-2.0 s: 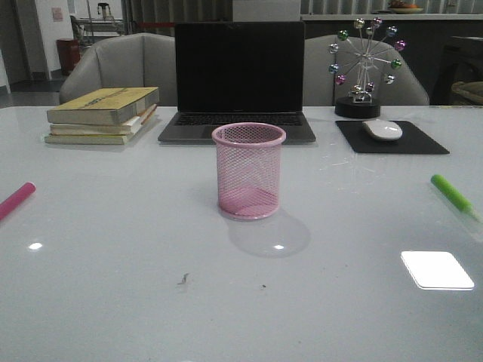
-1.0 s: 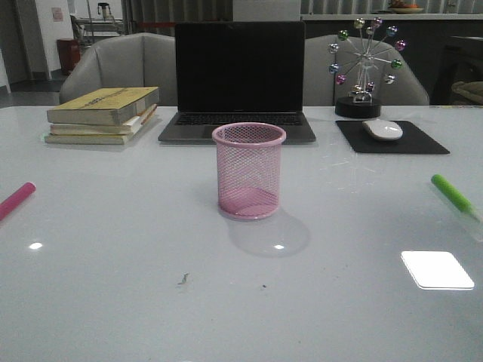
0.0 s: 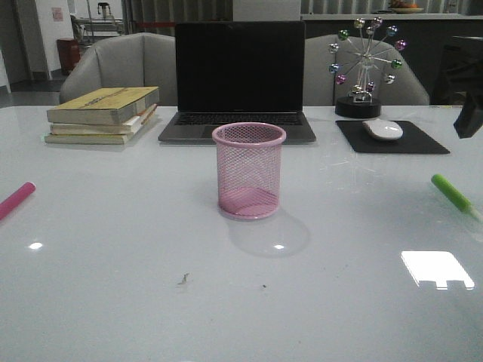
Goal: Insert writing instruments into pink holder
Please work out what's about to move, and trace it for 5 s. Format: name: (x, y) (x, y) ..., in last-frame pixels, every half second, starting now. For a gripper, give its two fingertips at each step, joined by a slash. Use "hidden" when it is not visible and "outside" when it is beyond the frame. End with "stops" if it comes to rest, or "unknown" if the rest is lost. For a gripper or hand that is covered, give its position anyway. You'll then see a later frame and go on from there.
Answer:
green highlighter pen: (456, 198) (456, 198) (458, 197) (468, 196) (469, 195) (469, 195) (453, 170) (428, 132) (332, 65) (259, 48) (231, 77)
robot's right gripper: (474, 134)/outside (453, 185)/outside (447, 201)/(478, 201) (470, 209)/outside (467, 211)/outside (465, 219)/outside (464, 217)/outside (421, 150)/(444, 150) (326, 54)/(346, 53) outside (214, 76)/(232, 75)

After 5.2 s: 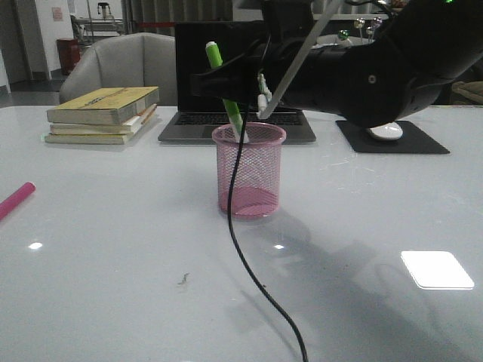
green highlighter pen: (228, 94) (243, 141) (250, 157) stops
robot's left gripper: outside outside outside outside outside outside outside outside outside outside/(4, 160) outside/(9, 200)
robot's right gripper: (214, 80)/(233, 79) (221, 99)/(243, 97) (228, 61)/(252, 58) outside outside outside outside outside stops

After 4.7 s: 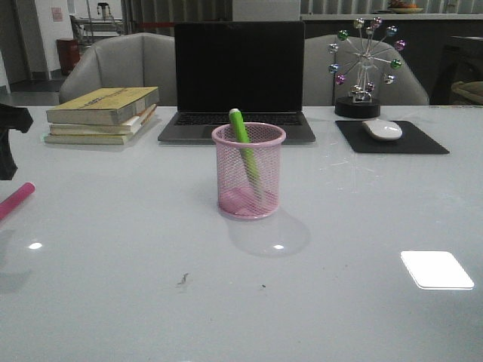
pink highlighter pen: (9, 205) (9, 205) (9, 205) (7, 205) (5, 203) (29, 155) (83, 41) (162, 12) (246, 3) (268, 23) (258, 64)
robot's left gripper: outside/(6, 172) outside/(9, 209) outside/(8, 216) outside/(8, 217) outside (9, 184)/(25, 183) (75, 41)/(88, 41) outside outside (268, 27)/(283, 24) (254, 77)/(269, 75)

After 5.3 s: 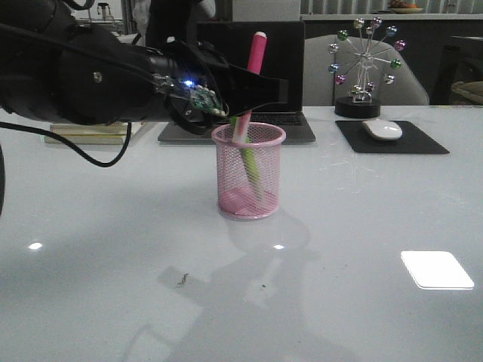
green highlighter pen: (250, 157) (255, 155) (259, 154) (257, 154) (254, 154) (250, 155) stops
pink highlighter pen: (249, 90) (252, 116) (254, 143) (256, 151) (257, 154) (258, 158) stops
robot's left gripper: (248, 99)/(263, 98) (249, 107)/(263, 106) (245, 107)/(267, 106) (244, 88)/(268, 86) outside outside outside outside outside outside outside

